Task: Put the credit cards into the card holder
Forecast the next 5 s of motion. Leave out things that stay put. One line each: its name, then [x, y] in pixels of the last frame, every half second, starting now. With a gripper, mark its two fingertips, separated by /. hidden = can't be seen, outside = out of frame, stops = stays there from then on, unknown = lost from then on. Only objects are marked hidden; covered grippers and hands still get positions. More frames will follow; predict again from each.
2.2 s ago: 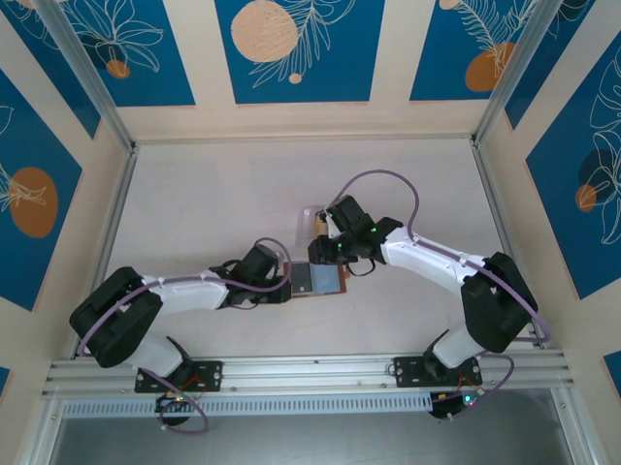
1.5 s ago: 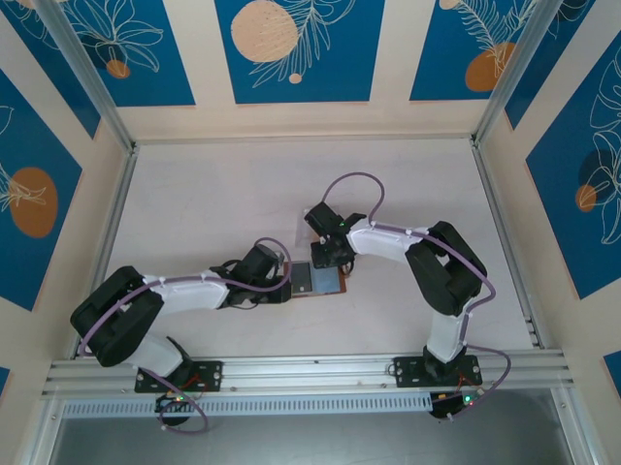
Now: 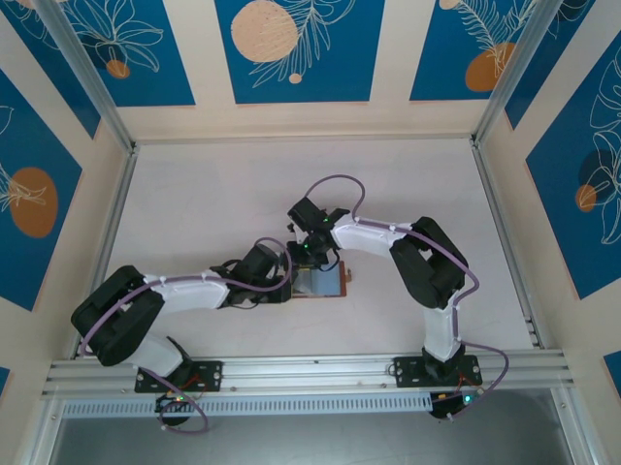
robot's left gripper: [283, 294]/[289, 294] [280, 294]/[287, 294] [263, 297]/[275, 297] [264, 287]/[280, 287] [268, 285]/[284, 284] [274, 279]/[289, 280] stops
robot's right gripper: [288, 269]/[298, 268] [284, 262]/[297, 262] [290, 247]/[295, 246] [296, 275]/[297, 275] [300, 251]/[307, 250] [324, 220]/[335, 219] [321, 223]/[333, 221] [321, 223]/[331, 221] stops

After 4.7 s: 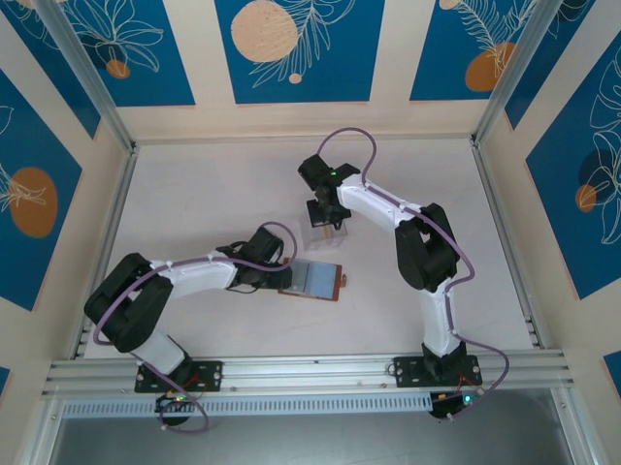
robot's left gripper: [274, 280]/[288, 280] [274, 280]/[288, 280] [274, 280]/[288, 280] [274, 280]/[288, 280] [274, 280]/[288, 280] [274, 280]/[288, 280] [274, 280]/[288, 280] [274, 264]/[291, 264] [293, 236]/[310, 236] [297, 234]/[313, 233] [298, 234]/[314, 233]
robot's right gripper: [326, 220]/[327, 220] [323, 224]/[327, 223] [326, 231]/[331, 230] [329, 237]/[335, 236] [333, 238]/[335, 238] [333, 236]/[337, 235] [331, 226]/[338, 225] [331, 221]/[341, 219] stops

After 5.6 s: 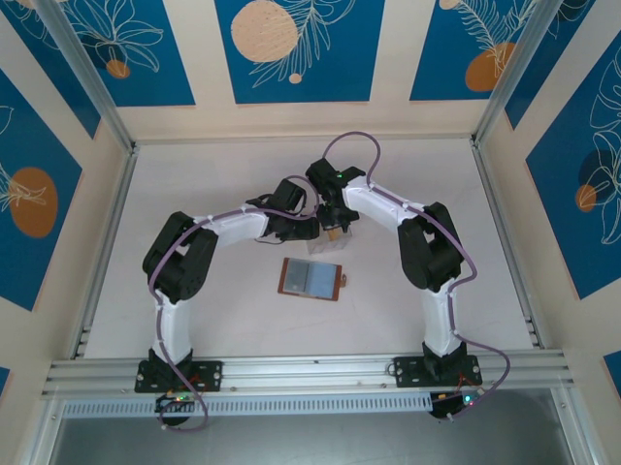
robot's right gripper: [334, 224]/[339, 223] [335, 223]/[340, 222] [337, 221]/[343, 219] [338, 218]/[339, 218] [340, 220]/[341, 220] [342, 223]/[343, 223] [342, 223]/[345, 223] [344, 223]/[347, 223] [347, 223]/[352, 223] [348, 222]/[349, 222] [342, 223]/[343, 223]

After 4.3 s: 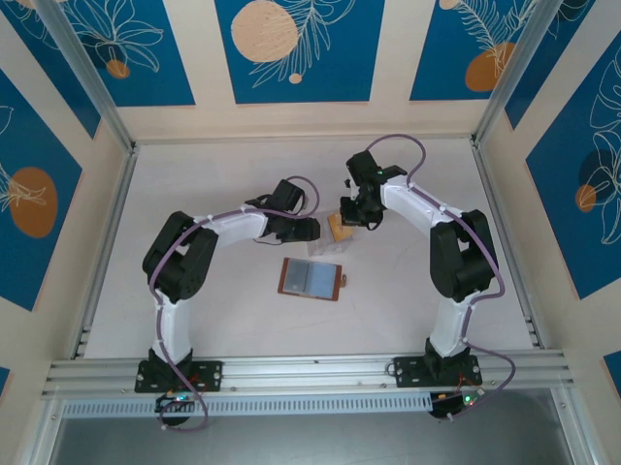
robot's right gripper: [348, 223]/[351, 223] [345, 222]/[346, 222] [341, 224]/[342, 224] [347, 226]/[348, 226] [352, 226]/[353, 227] [350, 226]/[352, 226] [350, 226]/[354, 227] [350, 227]/[351, 227] [347, 228]/[348, 228] [338, 225]/[338, 225] [339, 227]/[339, 227]

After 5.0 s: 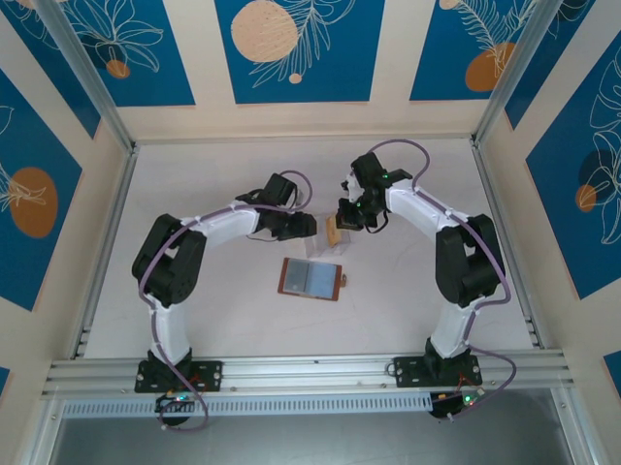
clear plastic card stand: [328, 234] [328, 234] [328, 234] [332, 234] [336, 233] [339, 232] stops
orange credit card: [334, 231] [335, 231] [336, 231] [339, 230] stops
robot's left gripper: [299, 234]/[313, 232] [316, 226]/[321, 224] [331, 225]/[332, 224] [335, 232]/[336, 232] [340, 230]/[342, 230] [345, 228]/[347, 227] stops
robot's right gripper: [339, 227]/[339, 227] [340, 227]/[341, 227] [341, 227]/[342, 227] [342, 227]/[342, 227] [340, 225]/[344, 227] [344, 223]/[349, 224] [348, 225]/[352, 226] [352, 227]/[356, 228] [354, 228]/[356, 228] [352, 222]/[353, 222] [363, 217]/[365, 217]

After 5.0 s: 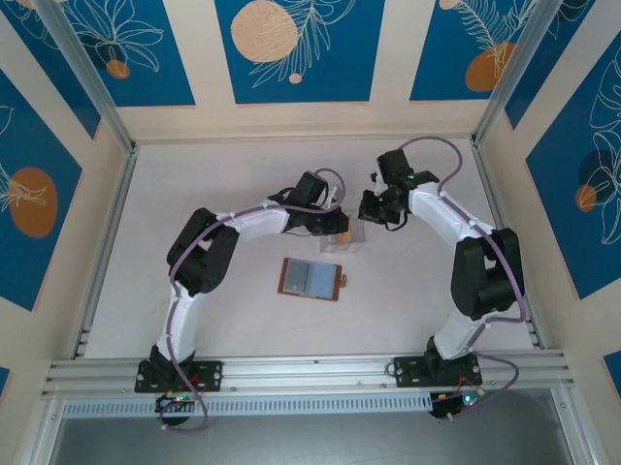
robot's right gripper: [363, 217]/[365, 218] [367, 226]/[373, 228] [362, 229]/[368, 231] [363, 230]/[369, 232] [363, 229]/[369, 231] [363, 224]/[371, 226] [353, 218]/[359, 219] stops

